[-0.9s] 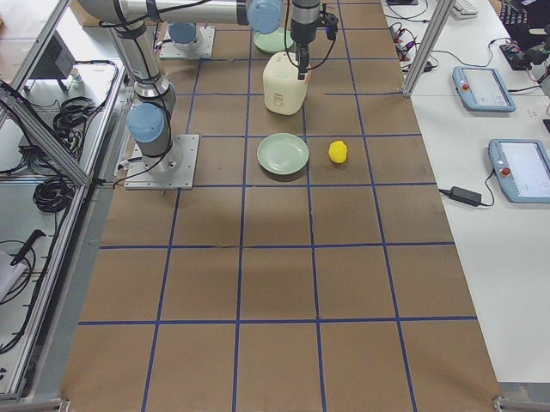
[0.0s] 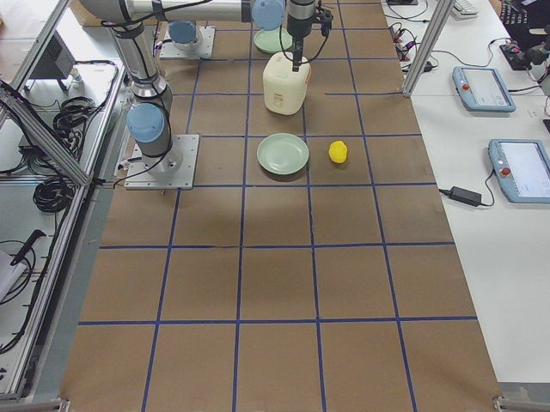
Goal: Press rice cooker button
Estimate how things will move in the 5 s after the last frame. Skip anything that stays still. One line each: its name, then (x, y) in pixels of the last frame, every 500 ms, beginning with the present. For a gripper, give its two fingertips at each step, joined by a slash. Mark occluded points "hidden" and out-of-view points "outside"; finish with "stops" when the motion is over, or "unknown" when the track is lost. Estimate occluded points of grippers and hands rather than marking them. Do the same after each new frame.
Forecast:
robot gripper: (296, 71)/(296, 70) (295, 69)/(295, 67) (294, 66)/(294, 64) (293, 68)/(293, 66) (292, 71)/(292, 69) (289, 75)/(289, 73) (288, 76)/(288, 74) stops

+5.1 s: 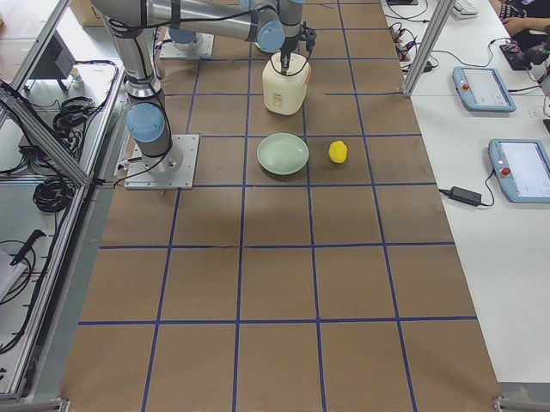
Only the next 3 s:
robot gripper: (284, 75)/(284, 73) (283, 76)/(283, 74) (282, 76)/(282, 75) (283, 77)/(283, 75) (291, 73)/(291, 72) (299, 70)/(299, 68) (305, 68)/(305, 66)

